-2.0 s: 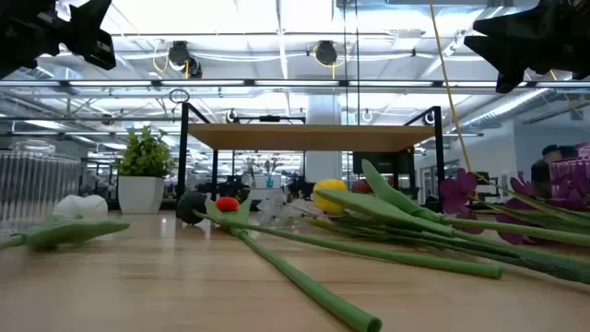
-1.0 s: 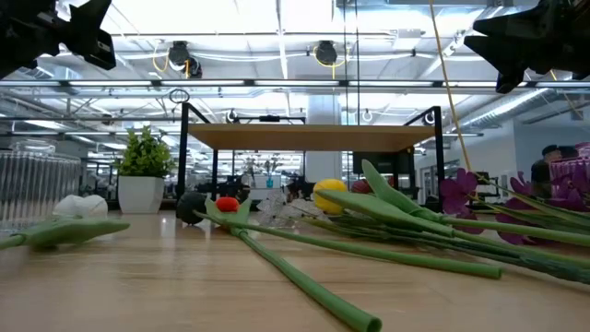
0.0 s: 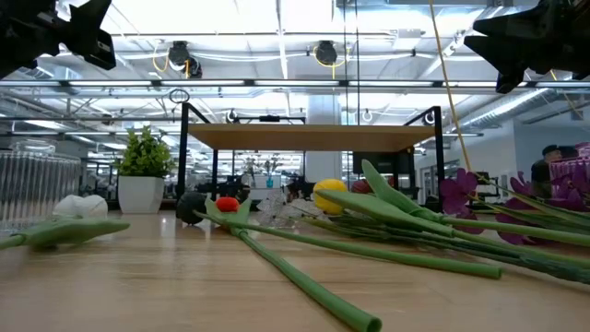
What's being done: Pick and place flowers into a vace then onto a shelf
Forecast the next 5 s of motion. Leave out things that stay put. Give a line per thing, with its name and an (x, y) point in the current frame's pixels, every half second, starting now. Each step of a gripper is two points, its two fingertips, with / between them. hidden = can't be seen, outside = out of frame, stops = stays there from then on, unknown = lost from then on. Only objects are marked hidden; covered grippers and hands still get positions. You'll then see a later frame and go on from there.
robot's left gripper: outside outside outside outside (132, 4)/outside outside outside outside outside outside outside
robot's right gripper: (474, 38)/(466, 50) (474, 37)/(466, 49) (481, 2)/(471, 21) outside/(479, 6) outside outside outside (397, 83)/(402, 97) (361, 168)/(374, 177) (368, 191)/(377, 195) (363, 173)/(373, 181)

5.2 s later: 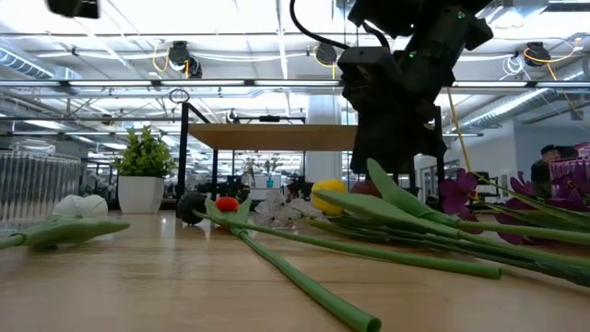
clear ribbed glass vase: (33, 187) (33, 187) (31, 187) (27, 185) (96, 116) (215, 26) (247, 63) (242, 109) (242, 107) (252, 94) (268, 100)
robot's left gripper: (66, 18)/outside (33, 94)/(23, 75) (36, 158)/(29, 146) (34, 172)/(29, 164) (68, 109)/(68, 106) outside (243, 58)/(243, 58) (244, 94)/(243, 94) (245, 92)/(242, 95) (255, 77)/(252, 78) (249, 83)/(246, 84)
robot's right gripper: (357, 167)/(371, 178) (329, 141)/(343, 157) (300, 64)/(309, 87) (292, 50)/(301, 74) (291, 47)/(299, 72) (291, 41)/(299, 67) stops

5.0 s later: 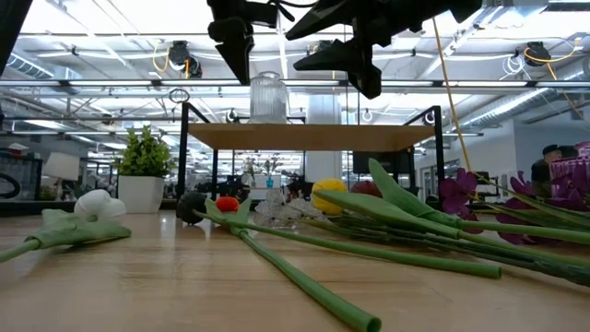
clear ribbed glass vase: (268, 100) (234, 180) (271, 201) (293, 203) (293, 203) (294, 201) (294, 199) (295, 196) (299, 200) (301, 204) (303, 204)
yellow tulip: (417, 223) (417, 223) (417, 223) (417, 223) (417, 223) (417, 223) (417, 223) (417, 223) (425, 223) (427, 223) (435, 223)
maroon tulip: (437, 213) (437, 213) (437, 213) (437, 213) (437, 213) (437, 213) (437, 213) (437, 213) (443, 212) (445, 212) (454, 210)
robot's left gripper: (249, 83)/(246, 84) (250, 66)/(249, 69) (253, 43)/(256, 43) (252, 28)/(255, 13) outside outside outside outside outside outside outside
robot's right gripper: (290, 39)/(298, 65) (263, 82)/(270, 100) (256, 55)/(262, 76) (282, 18)/(286, 43) (374, 61)/(374, 80) (347, 126)/(347, 135) (318, 187)/(326, 185) (312, 193)/(320, 198) (306, 103)/(307, 118) (303, 114)/(301, 121) (310, 184)/(306, 180)

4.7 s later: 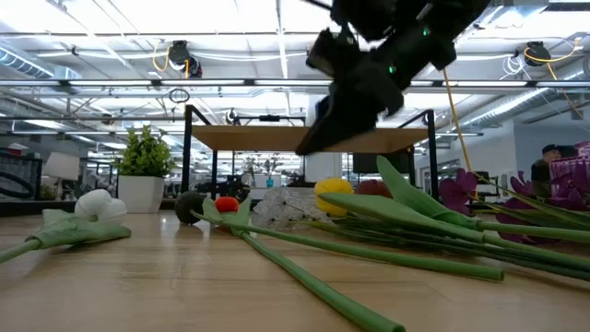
clear ribbed glass vase: (301, 204) (305, 204) (310, 205) (312, 205) (312, 205) (312, 205) (312, 205) (312, 205) (312, 205) (315, 205) (320, 205)
yellow tulip: (427, 223) (440, 223) (453, 223) (458, 223) stops
maroon tulip: (445, 212) (460, 209) (475, 207) (481, 206) stops
white orchid sprig: (379, 235) (385, 236) (390, 237) stops
robot's left gripper: outside outside outside (251, 132)/(278, 121) (275, 153)/(298, 150) (278, 164)/(302, 161) (261, 175)/(283, 172) (272, 176)/(295, 173) (272, 197)/(296, 195) (278, 199)/(300, 196) (299, 193)/(302, 193)
robot's right gripper: (306, 152)/(302, 154) (314, 187)/(310, 188) (326, 187)/(319, 191) (322, 136)/(318, 144) (349, 162)/(352, 167) (372, 177)/(377, 177) (424, 147)/(424, 147) (429, 88)/(432, 99) stops

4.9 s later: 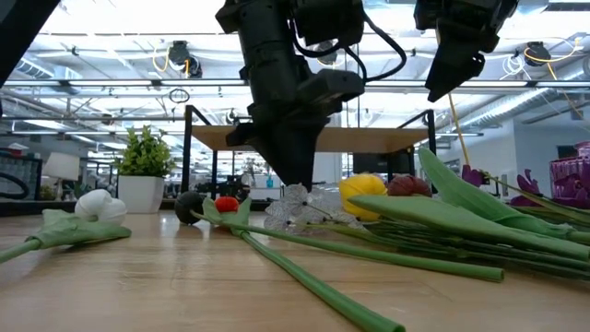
robot's left gripper: (298, 195)/(305, 193) (295, 194)/(305, 191) (290, 193)/(313, 192) (290, 191)/(313, 192) (288, 200)/(311, 200) (276, 217)/(296, 219) (284, 213)/(302, 213) (282, 201)/(301, 195) (281, 168)/(305, 157) (213, 89)/(226, 78) (284, 143)/(299, 119)
robot's right gripper: (428, 84)/(431, 96) (427, 83)/(431, 96) (419, 84)/(423, 97) (390, 100)/(396, 117) (365, 142)/(374, 164) (356, 165)/(367, 187) (367, 147)/(376, 172) (386, 113)/(392, 142) (403, 11)/(400, 51) outside/(406, 34) outside/(405, 35)

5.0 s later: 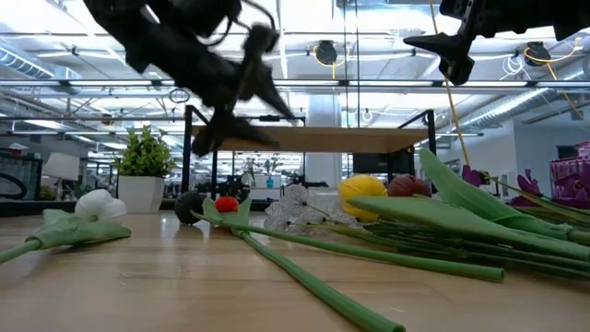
clear ribbed glass vase: (320, 205) (320, 205) (320, 205) (320, 205) (320, 205) (320, 205) (320, 205) (320, 205) (321, 205) (331, 204) (342, 194)
red tulip: (278, 260) (278, 260) (280, 260) (282, 260) (282, 260) (282, 260) (280, 261) (278, 261) (277, 261) (242, 255) (234, 253)
black tulip: (323, 244) (323, 244) (327, 244) (333, 243) (333, 243) (333, 243) (334, 244) (335, 245) (336, 245) (333, 248) (331, 250)
robot's left gripper: (284, 143)/(299, 119) (295, 187)/(312, 164) (293, 195)/(310, 173) (305, 196)/(321, 172) (304, 198)/(321, 174) (308, 193)/(324, 169) (309, 192)/(324, 168) (307, 195)/(323, 171) (304, 198)/(321, 174) (326, 204)/(342, 178) (345, 168)/(348, 161)
robot's right gripper: outside/(405, 35) outside/(404, 39) outside/(404, 39) outside/(403, 39) (410, 44)/(412, 81) (402, 124)/(414, 160) (384, 155)/(398, 189) (363, 154)/(376, 188) (362, 154)/(375, 187) (361, 175)/(378, 205) (359, 175)/(376, 204)

